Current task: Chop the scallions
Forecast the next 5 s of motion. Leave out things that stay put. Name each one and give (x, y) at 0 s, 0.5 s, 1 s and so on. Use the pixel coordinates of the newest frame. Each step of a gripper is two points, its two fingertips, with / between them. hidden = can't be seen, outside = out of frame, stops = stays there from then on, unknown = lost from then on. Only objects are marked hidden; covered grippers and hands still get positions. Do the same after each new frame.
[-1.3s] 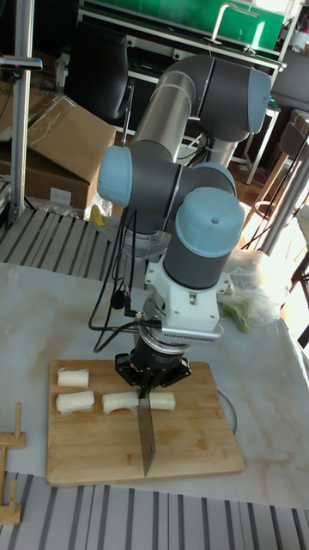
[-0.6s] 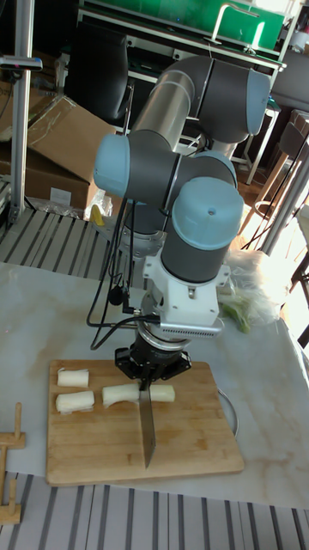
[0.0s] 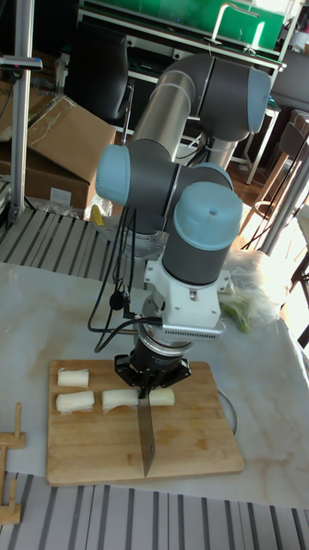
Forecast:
steel cleaver: (144, 415) (145, 420) (146, 425) (147, 430) (147, 430) (147, 430) (146, 427) (144, 419) (143, 414) (143, 414) (143, 417)
long white scallion piece: (121, 399) (121, 404) (121, 410) (121, 415) (120, 415) (120, 416) (119, 414) (119, 409) stops
pale green scallion piece: (157, 397) (158, 402) (158, 407) (159, 412) (158, 412) (158, 413) (157, 411) (156, 407) stops
black two-finger gripper: (140, 397)/(144, 397) (140, 401)/(145, 402) (141, 406)/(145, 407) (141, 411)/(146, 411) (141, 411)/(146, 412) (141, 412)/(145, 412) (140, 409)/(145, 409) (138, 401)/(143, 402) (137, 396)/(141, 397) (137, 396)/(142, 397) (137, 400)/(142, 400)

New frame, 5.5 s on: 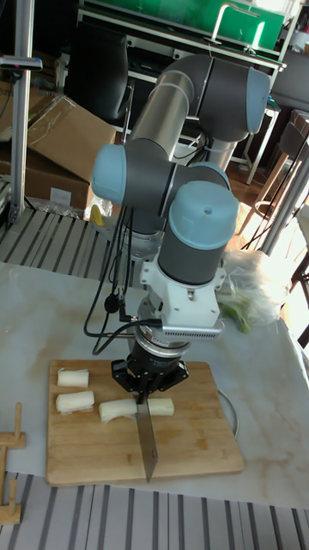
steel cleaver: (144, 420) (144, 424) (147, 423) (143, 421) (138, 418) (145, 417) (146, 413) (146, 408) stops
long white scallion piece: (119, 409) (119, 413) (121, 413) (117, 411) (113, 408) (118, 409) (119, 408) (120, 407) (121, 407) stops
black two-finger gripper: (138, 403)/(142, 403) (138, 406)/(142, 406) (141, 406)/(146, 406) (138, 403)/(142, 404) (132, 400)/(137, 401) (138, 399)/(143, 400) (140, 395)/(144, 396) (141, 390)/(145, 390) stops

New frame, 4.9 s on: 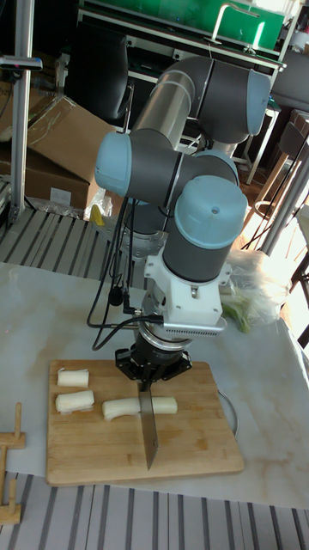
steel cleaver: (146, 407) (146, 410) (145, 412) (143, 415) (142, 418) (142, 423) (146, 428) (147, 429) (146, 427) (144, 423) (142, 420)
long white scallion piece: (122, 408) (122, 408) (121, 410) (118, 412) (116, 415) (116, 418) (120, 424) (120, 425) (120, 423) (118, 421) (117, 419)
pale green scallion piece: (159, 406) (159, 406) (159, 407) (157, 409) (155, 412) (154, 415) (159, 421) (159, 422) (158, 421) (157, 419) (156, 417)
black two-finger gripper: (141, 390)/(145, 390) (140, 392)/(145, 393) (139, 395)/(144, 395) (137, 397)/(142, 398) (136, 400)/(140, 401) (136, 405)/(141, 406) (139, 410)/(143, 411) (140, 412)/(144, 412) (139, 409)/(143, 410) (137, 406)/(142, 406) (136, 403)/(141, 403)

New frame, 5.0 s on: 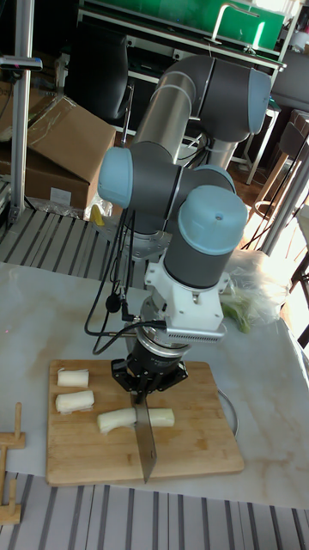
steel cleaver: (142, 420) (142, 416) (142, 412) (140, 407) (138, 401) (135, 394) (137, 397) (140, 402) (142, 407) stops
long white scallion piece: (117, 419) (118, 415) (118, 412) (117, 408) (115, 405) (113, 401) (114, 403) (117, 407) (118, 410) stops
pale green scallion piece: (156, 417) (156, 413) (156, 410) (155, 406) (152, 401) (150, 397) (151, 400) (154, 405) (156, 408) stops
black two-finger gripper: (136, 403)/(141, 403) (137, 399)/(141, 399) (137, 395)/(141, 395) (135, 390)/(140, 390) (133, 384)/(137, 384) (130, 378)/(134, 378) (131, 381)/(136, 381) (134, 386)/(138, 386) (136, 390)/(140, 390) stops

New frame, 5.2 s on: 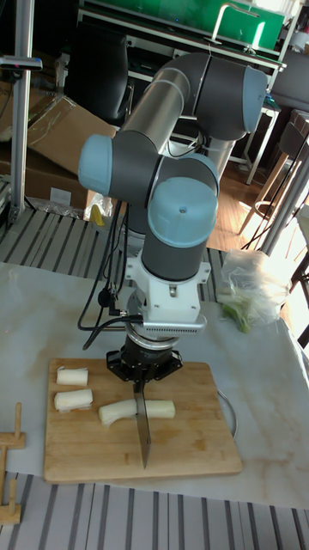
steel cleaver: (141, 407) (139, 404) (137, 401) (137, 400) (137, 400) (137, 401) (137, 404) (137, 407) (137, 410) (137, 414) (137, 418)
long white scallion piece: (118, 410) (116, 409) (115, 408) (114, 408) (114, 409) (114, 409) (114, 411) (114, 412) (114, 414) (113, 415) (113, 416)
pale green scallion piece: (156, 409) (155, 407) (153, 406) (153, 405) (153, 405) (153, 405) (153, 407) (153, 409) (153, 411) (152, 412) (152, 414)
black two-finger gripper: (136, 390)/(140, 391) (134, 387)/(138, 388) (132, 384)/(136, 385) (131, 384)/(135, 384) (131, 384)/(135, 385) (131, 385)/(136, 386) (131, 388)/(136, 388) (131, 391)/(136, 391) (131, 393)/(136, 394) (131, 397)/(135, 397) (131, 400)/(135, 400)

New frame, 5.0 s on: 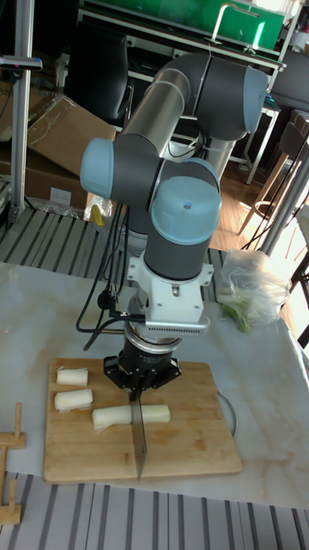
steel cleaver: (137, 418) (140, 416) (143, 413) (146, 411) (145, 411) (136, 412) (126, 413) (117, 413) (111, 409) (108, 408) (105, 406)
long white scallion piece: (113, 416) (113, 416) (114, 416) (115, 417) (113, 417) (106, 417) (99, 417) (92, 416) (86, 415) (83, 415) (81, 415)
pale green scallion piece: (152, 414) (155, 413) (158, 412) (161, 412) stops
black two-finger gripper: (131, 400)/(135, 400) (134, 398)/(139, 398) (138, 396)/(142, 396) (141, 394)/(145, 395) (140, 394)/(144, 395) (130, 395)/(135, 395) (121, 396)/(125, 396) (112, 396)/(117, 396) (106, 392)/(110, 393) (103, 391)/(107, 392) (101, 390)/(105, 390)

